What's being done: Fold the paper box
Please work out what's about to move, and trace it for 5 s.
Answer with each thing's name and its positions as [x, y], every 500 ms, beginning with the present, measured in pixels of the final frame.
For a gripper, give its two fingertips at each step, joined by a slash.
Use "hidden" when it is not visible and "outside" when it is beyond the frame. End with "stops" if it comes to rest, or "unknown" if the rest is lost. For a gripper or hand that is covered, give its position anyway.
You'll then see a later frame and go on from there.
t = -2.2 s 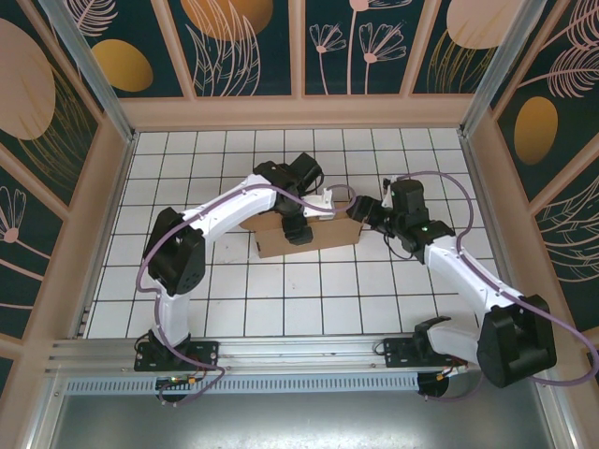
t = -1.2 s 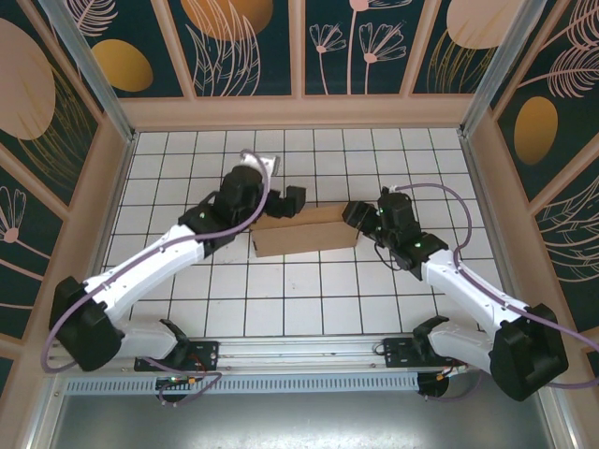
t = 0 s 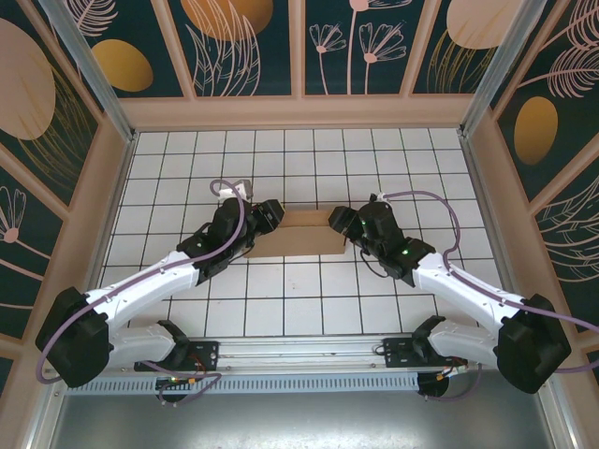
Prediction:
robot's left gripper: [269, 209]/[279, 205] [268, 208]/[279, 203] [268, 208]/[279, 203] [269, 208]/[280, 203] [270, 207]/[281, 202] [272, 206]/[284, 201] [276, 201]/[289, 196] [276, 203]/[288, 198] [276, 203]/[289, 198] [253, 212]/[274, 205] [233, 213]/[256, 204]
robot's right gripper: [336, 215]/[356, 227] [358, 198]/[379, 208] [339, 209]/[355, 214] [338, 214]/[348, 217] [339, 214]/[363, 221] [343, 202]/[368, 211] [340, 219]/[365, 226] [339, 217]/[360, 224] [338, 215]/[356, 222] stops

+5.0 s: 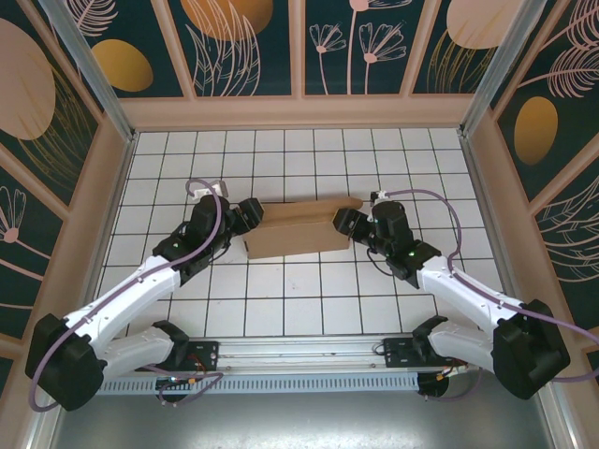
brown cardboard box: [297, 228] [295, 228] [295, 228] [293, 223] [294, 219] [295, 218] [289, 219] [289, 228] [290, 235] stops
robot's left gripper: [234, 213]/[256, 204] [239, 218]/[258, 209] [232, 211]/[253, 203] [223, 203]/[243, 197] [226, 218]/[237, 216] [233, 228]/[244, 226] [231, 233]/[242, 231] [215, 233]/[231, 228] [204, 212]/[227, 209] [169, 174]/[197, 162] [202, 207]/[217, 187]
robot's right gripper: [338, 215]/[353, 222] [335, 216]/[352, 223] [343, 215]/[364, 220] [325, 204]/[345, 191] [308, 187]/[321, 167] [303, 219]/[314, 204] [302, 233]/[313, 222] [307, 274]/[322, 258] [320, 232]/[341, 219] [387, 125]/[407, 132] [353, 157]/[366, 172]

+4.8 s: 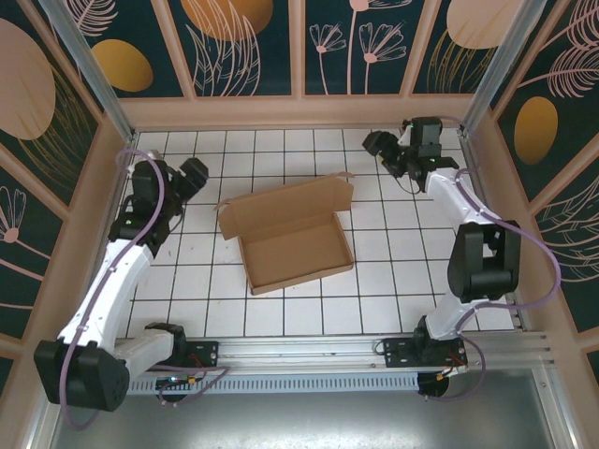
brown cardboard box: [290, 235] [289, 239] [288, 242] [287, 246] [286, 242] [286, 238] [286, 239] [285, 243] [288, 248] stops
robot's left gripper: [179, 184]/[198, 166] [214, 222]/[225, 201] [222, 234]/[230, 213] [223, 237]/[228, 217] [222, 232]/[227, 209] [226, 223]/[229, 200] [228, 230]/[232, 208] [216, 217]/[229, 197] [196, 222]/[216, 204] [217, 237]/[233, 216] [230, 249]/[242, 225]
robot's right gripper: [365, 143]/[379, 157] [341, 169]/[353, 185] [339, 188]/[349, 205] [337, 192]/[346, 209] [331, 184]/[341, 204] [326, 182]/[335, 202] [327, 193]/[335, 209] [328, 188]/[338, 204] [324, 192]/[336, 206] stops

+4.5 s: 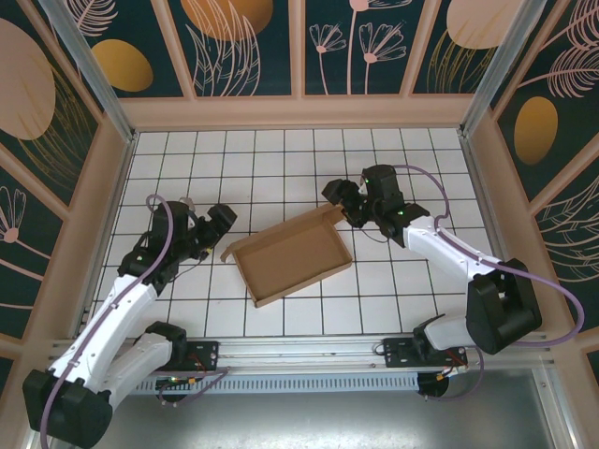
brown cardboard box: [290, 254] [288, 251] [286, 248] [284, 246] [284, 248] [283, 249] [283, 250] [283, 246] [283, 243] [293, 243] [306, 244]
robot's left gripper: [216, 236]/[233, 215] [230, 249]/[242, 225] [234, 244]/[242, 218] [231, 248]/[240, 227] [225, 257]/[237, 240] [215, 270]/[230, 252] [216, 271]/[231, 254] [219, 264]/[231, 253] [226, 245]/[234, 240] [252, 236]/[257, 234] [262, 234]/[264, 233]
robot's right gripper: [324, 193]/[337, 208] [323, 194]/[336, 208] [320, 188]/[332, 203] [324, 212]/[335, 224] [326, 233]/[339, 242] [325, 237]/[343, 244] [325, 233]/[349, 239] [328, 244]/[345, 246] [328, 237]/[345, 237] [340, 227]/[360, 232] [355, 228]/[374, 238]

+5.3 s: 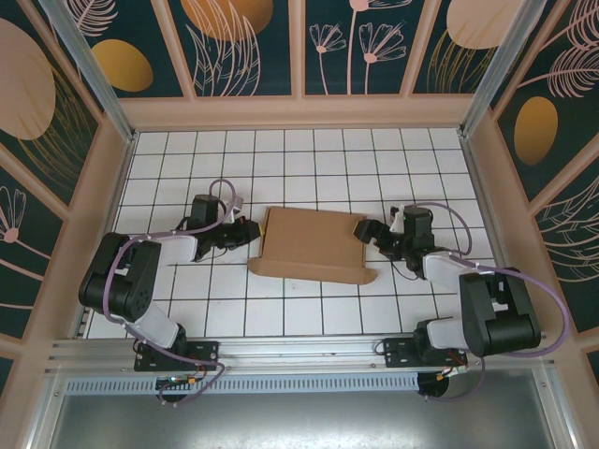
brown cardboard box: [314, 245] [312, 243] [311, 239] [311, 235] [310, 229] [308, 224] [303, 229] [297, 240] [292, 250] stops
robot's left gripper: [261, 232]/[262, 231] [260, 229]/[261, 228] [259, 227]/[259, 227] [258, 227]/[258, 226] [258, 227]/[258, 226] [256, 226]/[258, 225] [225, 172]/[239, 168] [214, 168]/[228, 164] [222, 195]/[235, 189] [240, 206]/[251, 199] [242, 217]/[252, 209]
robot's right gripper: [356, 229]/[373, 241] [346, 206]/[370, 208] [316, 235]/[344, 214] [310, 276]/[311, 245] [324, 255]/[319, 237] [314, 242]/[309, 233] [291, 231]/[292, 219] [286, 248]/[290, 230] [288, 262]/[293, 242] [290, 263]/[295, 243] [291, 261]/[298, 234]

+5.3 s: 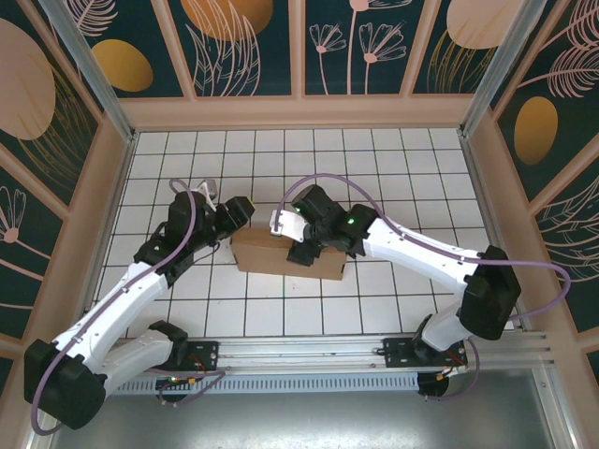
brown cardboard box: [289, 254] [288, 252] [298, 238] [298, 222] [293, 213] stops
robot's left gripper: [240, 213]/[252, 204] [237, 197]/[251, 191] [224, 188]/[240, 182] [212, 182]/[230, 177] [205, 178]/[225, 174] [202, 180]/[222, 176] [203, 179]/[225, 179] [205, 180]/[232, 190] [201, 183]/[224, 198] [220, 178]/[231, 196] [226, 185]/[234, 201]
robot's right gripper: [291, 252]/[298, 225] [290, 250]/[298, 221] [300, 250]/[302, 226] [305, 219]/[305, 198] [298, 210]/[296, 189] [301, 213]/[296, 185] [296, 207]/[292, 177] [305, 179]/[322, 157] [328, 186]/[340, 172] [337, 198]/[348, 182] [339, 201]/[350, 185]

